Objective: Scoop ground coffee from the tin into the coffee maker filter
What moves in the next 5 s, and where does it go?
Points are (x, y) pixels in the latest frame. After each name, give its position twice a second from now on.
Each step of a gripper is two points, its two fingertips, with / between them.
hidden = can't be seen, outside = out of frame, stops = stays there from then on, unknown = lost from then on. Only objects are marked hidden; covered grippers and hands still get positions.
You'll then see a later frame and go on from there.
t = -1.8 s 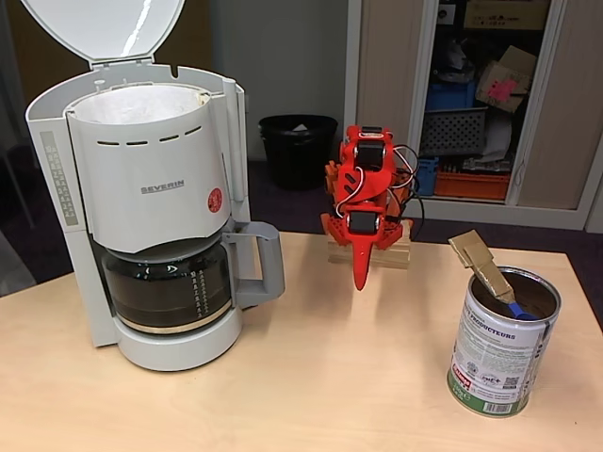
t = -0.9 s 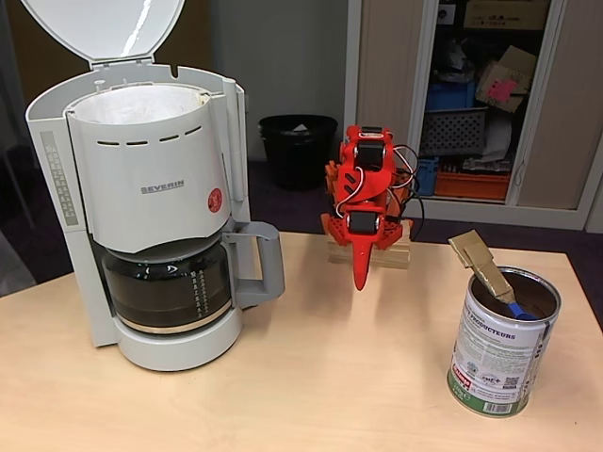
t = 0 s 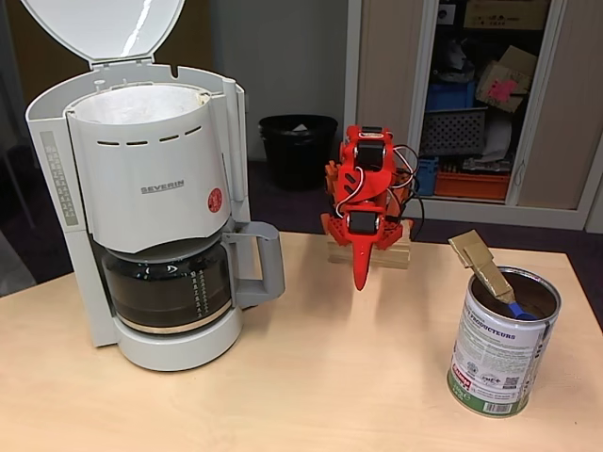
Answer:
gripper: (360, 288)/(360, 288) (360, 288)/(360, 288) (363, 290)/(363, 290) (406, 270)/(406, 270) (409, 242)/(410, 241) (439, 235)/(453, 221) (454, 245)/(469, 234) (463, 254)/(480, 244) (476, 262)/(494, 253) (483, 268)/(494, 262) (488, 266)/(489, 265)

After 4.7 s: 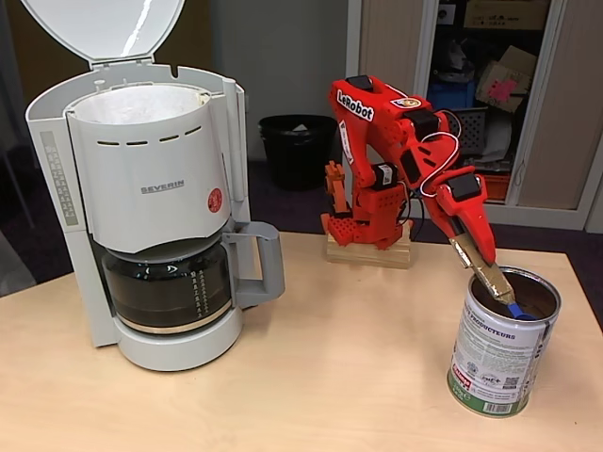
blue scoop with taped handle: (495, 280) (506, 271) (504, 259) (496, 259) (471, 262) (480, 265) (495, 263) (510, 262) (530, 261) (539, 261) (537, 259)
gripper: (484, 269)/(489, 266) (501, 255)/(502, 254) (497, 236)/(499, 235) (482, 245)/(484, 245) (456, 244)/(459, 244) (475, 250)/(477, 250) (491, 247)/(493, 247) (507, 242)/(509, 242) (532, 245)/(534, 245) (551, 242)/(554, 242) (548, 241)/(550, 240)

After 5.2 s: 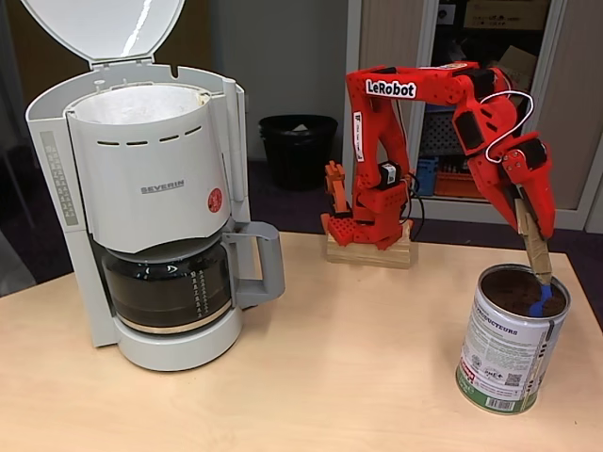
blue scoop with taped handle: (536, 258) (512, 253) (506, 243) (511, 229) (514, 224) (506, 238) (498, 239) (499, 213) (495, 168) (441, 122) (353, 75)
gripper: (541, 240)/(543, 239) (508, 233)/(510, 232) (502, 220)/(504, 220) (509, 203)/(510, 202) (507, 198)/(509, 197) (498, 217)/(499, 216) (489, 223)/(490, 222) (501, 200)/(502, 199) (504, 152)/(505, 150) (463, 93)/(464, 91) (382, 53)/(382, 50)

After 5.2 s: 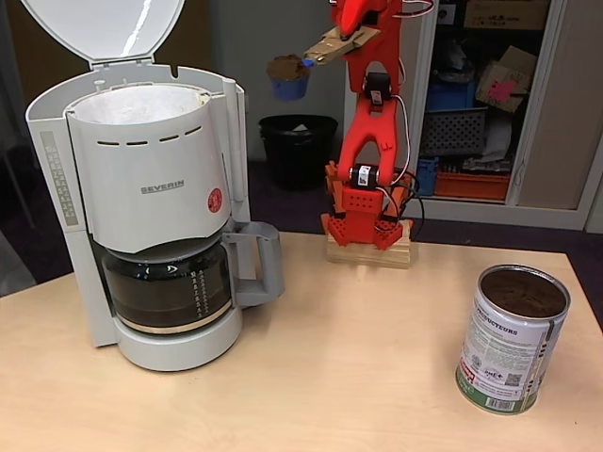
blue scoop with taped handle: (318, 56) (259, 33) (209, 40) (189, 50) (188, 48) (181, 49) (183, 53) (191, 60) (190, 62) (190, 48) (189, 19)
gripper: (348, 57)/(348, 54) (297, 28)/(297, 25) (248, 31)/(247, 28) (219, 42)/(218, 39) (222, 39)/(221, 37) (212, 32)/(211, 30) (209, 38)/(208, 36) (227, 37)/(225, 36) (215, 47)/(214, 47) (220, 23)/(219, 23) (220, 3)/(219, 4)

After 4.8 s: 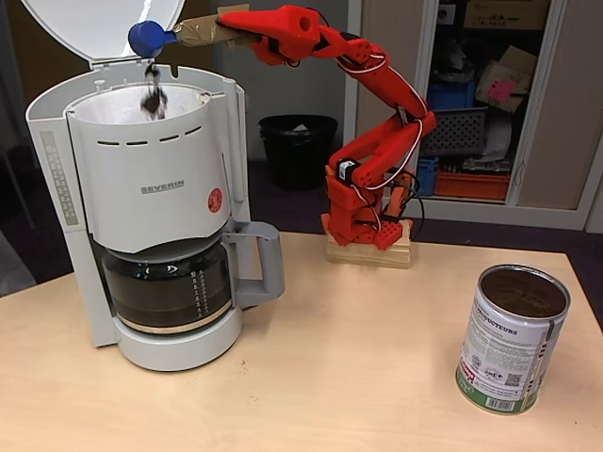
blue scoop with taped handle: (192, 32) (187, 12) hidden hidden hidden hidden hidden (464, 141) (459, 163) (453, 189) (448, 216)
gripper: (221, 15)/(219, 16) outside outside outside outside outside (422, 77)/(421, 75) (461, 128)/(461, 127) (468, 167)/(468, 166) (479, 200)/(479, 200) (453, 201)/(453, 201)

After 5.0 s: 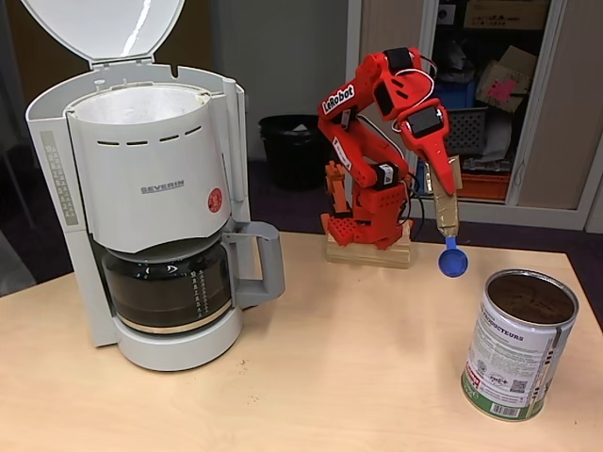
blue scoop with taped handle: (448, 216) (476, 229) (504, 242) (515, 256) (521, 270) (525, 281) (518, 281) stops
gripper: (453, 201)/(453, 201) (463, 173)/(463, 173) (512, 213)/(512, 213) (533, 233)/(533, 233) (534, 262)/(535, 262) (528, 262)/(532, 264) (503, 255)/(502, 258) (467, 263)/(462, 265) (405, 268)/(402, 266) (360, 276)/(360, 276) (352, 289)/(352, 289)

